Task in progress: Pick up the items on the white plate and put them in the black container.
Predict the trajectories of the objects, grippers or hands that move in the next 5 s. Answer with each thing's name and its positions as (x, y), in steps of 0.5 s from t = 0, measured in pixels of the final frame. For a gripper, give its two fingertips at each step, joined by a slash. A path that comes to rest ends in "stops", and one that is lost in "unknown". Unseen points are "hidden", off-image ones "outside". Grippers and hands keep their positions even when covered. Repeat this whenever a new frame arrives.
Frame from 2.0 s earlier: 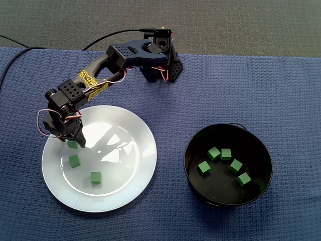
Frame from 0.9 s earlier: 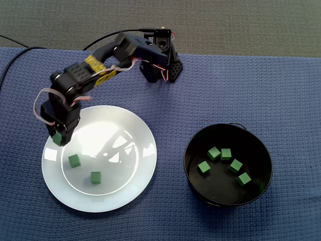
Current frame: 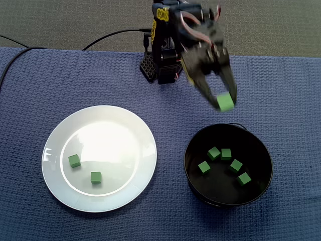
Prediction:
green cube: (225, 102) (223, 153) (230, 175) stops
green cube: (74, 161) (74, 161) (74, 161) (74, 161) (74, 161) (74, 161) (74, 161) (74, 161) (74, 161) hidden (94, 119)
green cube: (204, 168) (204, 168) (198, 161) stops
gripper: (217, 109)/(219, 108) (219, 159)/(221, 158) (184, 165)/(209, 163) (43, 119)/(56, 131) (67, 126)/(60, 142) (90, 149)/(89, 167) (79, 151)/(81, 168) (68, 149)/(70, 165) (70, 150)/(71, 162) (68, 151)/(68, 152) (48, 110)/(47, 111)

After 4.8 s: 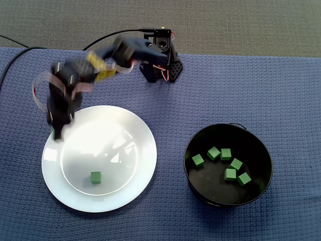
green cube: (56, 134) (170, 88) (230, 112) (232, 145) (222, 161) (221, 162) (219, 164) stops
gripper: (57, 132)/(56, 133) (140, 82)/(142, 81) (241, 114)/(243, 113) (226, 157)/(228, 157) (216, 161)/(233, 161) (152, 139)/(172, 141) (80, 157)/(95, 163) (78, 168)/(94, 175) (78, 170)/(101, 180) (80, 174)/(98, 182) (80, 181)/(91, 187)

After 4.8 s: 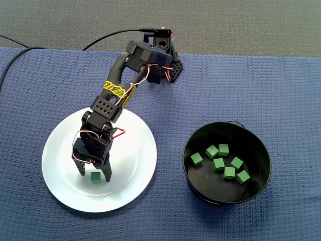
green cube: (96, 177) (92, 173) (90, 170) (91, 168) (91, 168) (91, 168) (91, 168) (88, 167) (86, 162) (132, 112) (208, 100)
gripper: (81, 178)/(96, 185) (78, 183)/(81, 184) (80, 181)/(81, 182) (76, 170)/(76, 170) (79, 158)/(95, 166) (78, 162)/(94, 170) (75, 167)/(89, 174) (75, 171)/(80, 173) (75, 170)/(77, 171) (67, 132)/(68, 134) (206, 93)/(209, 92)

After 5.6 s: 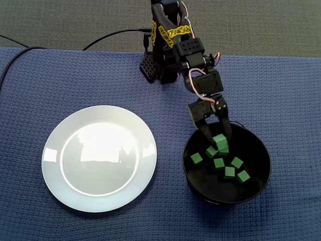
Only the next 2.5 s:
green cube: (220, 142) (215, 153) stops
green cube: (212, 152) (203, 151) stops
gripper: (218, 150)/(220, 149) (210, 150)/(230, 147) (181, 76)/(183, 76) (160, 98)/(160, 98) (160, 102)/(160, 102) (157, 103)/(161, 103)

